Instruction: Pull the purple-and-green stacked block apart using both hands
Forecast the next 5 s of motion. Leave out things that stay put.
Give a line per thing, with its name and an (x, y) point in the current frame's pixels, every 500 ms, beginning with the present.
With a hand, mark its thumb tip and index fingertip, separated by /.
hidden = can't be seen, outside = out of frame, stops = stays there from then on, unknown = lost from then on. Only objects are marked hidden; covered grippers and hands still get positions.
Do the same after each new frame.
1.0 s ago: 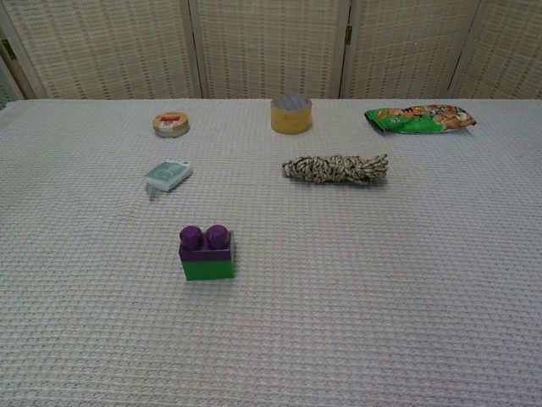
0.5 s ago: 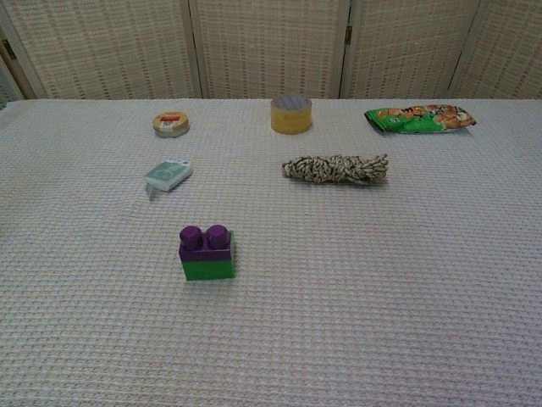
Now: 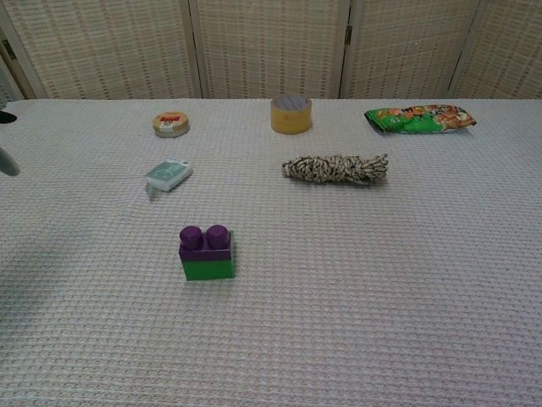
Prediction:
purple toy block: (205, 243) (205, 243) (205, 243) (205, 243) (205, 243) (212, 242) (190, 202) (158, 130) (162, 83) (181, 73) (188, 66)
green toy block: (208, 259) (208, 259) (208, 259) (208, 259) (208, 259) (215, 257) (189, 219) (159, 151) (165, 110) (181, 102) (189, 95)
left robot hand: (0, 233)/(16, 172) (86, 232)/(117, 181) (156, 242)/(179, 194) (177, 256)/(195, 213) (183, 261)/(195, 227) (190, 257)/(200, 229) (167, 216)/(174, 189) (135, 144)/(143, 116) (138, 101)/(141, 74) (156, 89)/(158, 67) (165, 82)/(166, 63)
right robot hand: outside outside outside outside outside outside outside outside (412, 136)/(405, 81) (344, 132)/(338, 92) (287, 131)/(281, 99)

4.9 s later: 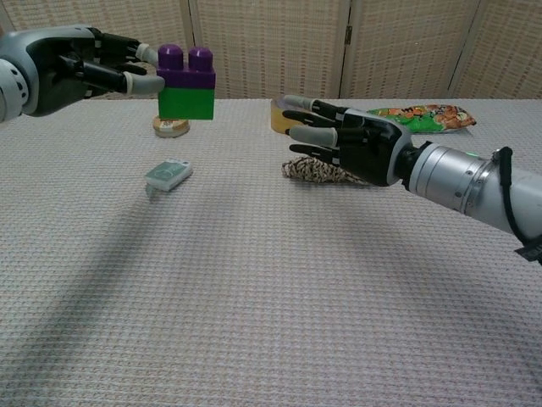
purple toy block: (186, 68) (196, 61) (228, 75) (243, 78) (237, 70) (218, 63) (179, 86) (154, 150) (161, 199) (158, 235) (140, 247)
green toy block: (186, 96) (197, 90) (228, 105) (243, 110) (244, 114) (255, 122) (299, 137) (377, 161) (441, 200) (439, 223) (437, 227)
left robot hand: (163, 83)/(164, 64) (174, 79)/(174, 60) (205, 92)/(204, 75) (219, 94)/(218, 78) (213, 88)/(212, 72) (196, 82)/(194, 65) (156, 103)/(155, 84) (130, 165)/(132, 142) (140, 208)/(145, 177) (143, 216)/(151, 160) (107, 189)/(118, 116)
right robot hand: (290, 132)/(285, 99) (272, 125)/(262, 99) (263, 122)/(251, 100) (252, 122)/(249, 104) (252, 125)/(253, 105) (263, 133)/(265, 109) (308, 149)/(306, 115) (388, 174)/(374, 130) (453, 212)/(426, 173) (461, 225)/(428, 170) (500, 183)/(456, 114)

